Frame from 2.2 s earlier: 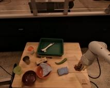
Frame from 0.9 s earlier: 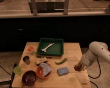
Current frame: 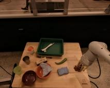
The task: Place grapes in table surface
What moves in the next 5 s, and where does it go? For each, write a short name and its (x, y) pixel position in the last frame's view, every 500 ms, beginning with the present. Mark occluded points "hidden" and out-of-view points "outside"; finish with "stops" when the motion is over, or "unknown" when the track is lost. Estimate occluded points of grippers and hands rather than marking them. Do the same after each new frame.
bunch of dark red grapes: (78, 68) (75, 77) (74, 79) stops

